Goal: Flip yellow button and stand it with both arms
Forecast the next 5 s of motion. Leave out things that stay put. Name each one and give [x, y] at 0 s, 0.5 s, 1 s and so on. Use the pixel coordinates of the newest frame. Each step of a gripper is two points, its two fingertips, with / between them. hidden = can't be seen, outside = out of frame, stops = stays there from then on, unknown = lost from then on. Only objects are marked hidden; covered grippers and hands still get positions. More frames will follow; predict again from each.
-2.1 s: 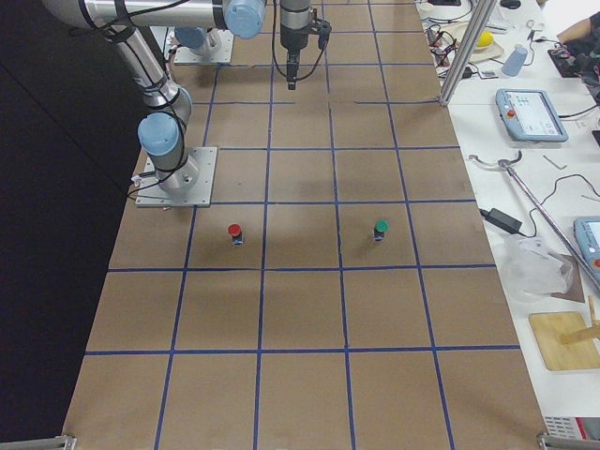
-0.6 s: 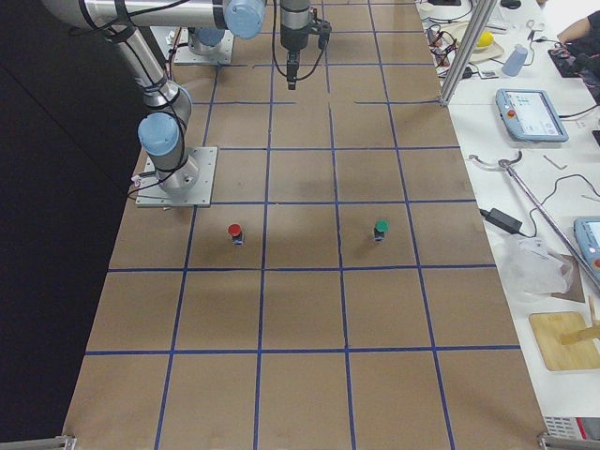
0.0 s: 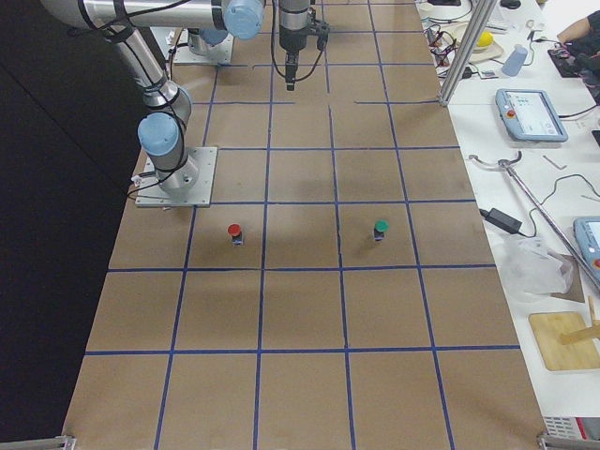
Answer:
robot's left gripper: outside/[313, 8] [308, 3]/[311, 13] [309, 6]/[312, 15] [310, 9]/[313, 16] [310, 10]/[312, 15] [314, 12]/[315, 15] [318, 23]/[319, 23] [320, 35]/[321, 31] [319, 34]/[320, 27] [321, 23]/[322, 14] [319, 20]/[320, 10]
robot's right gripper: [293, 71]/[290, 90] [290, 73]/[287, 92] [290, 74]/[287, 92] [290, 74]/[288, 92] [292, 75]/[288, 94] [295, 76]/[289, 94] [295, 75]/[289, 93] [290, 77]/[284, 95] [289, 78]/[282, 96] [301, 67]/[292, 88] [314, 35]/[302, 61]

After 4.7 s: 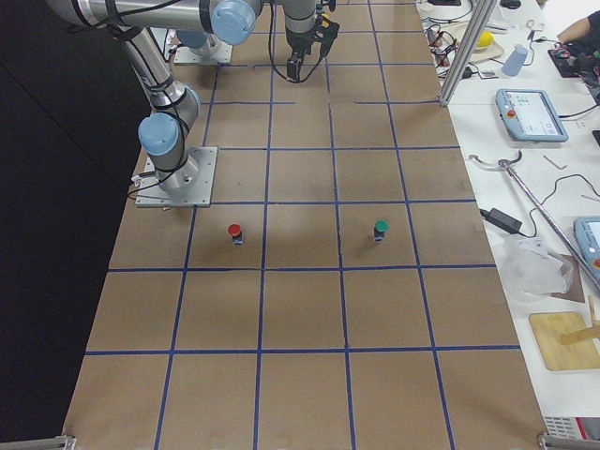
robot's left gripper: [320, 21]/[321, 11] [320, 21]/[321, 10] [318, 21]/[319, 11] [318, 20]/[319, 9] [318, 20]/[319, 10] [318, 21]/[319, 10] [318, 21]/[319, 11] [317, 23]/[319, 9] [315, 25]/outside [321, 31]/[326, 11] [322, 42]/[328, 35]
robot's right gripper: [308, 54]/[297, 77] [317, 22]/[304, 49] [321, 11]/[305, 37] [325, 10]/[306, 34] [329, 5]/[310, 29] [328, 8]/[311, 29] [324, 13]/[315, 24] [324, 13]/[315, 24] [327, 18]/[318, 29] [330, 55]/[323, 67] [315, 115]/[313, 127]

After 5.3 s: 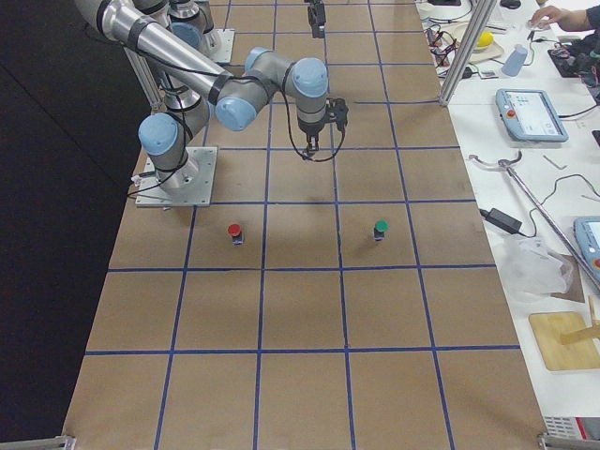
yellow push button: [308, 152] [302, 187] [302, 203] [302, 218] [303, 227] stops
robot's left gripper: [317, 38]/[323, 39] outside/[315, 10] outside outside stops
robot's right gripper: [311, 140]/[312, 151] [300, 179]/[305, 189] [297, 213]/[304, 222] [299, 218]/[307, 227] [299, 205]/[311, 226] [296, 160]/[305, 184] [294, 114]/[299, 138] [299, 93]/[302, 115] [303, 75]/[304, 94] [295, 51]/[295, 69] [294, 53]/[291, 71]

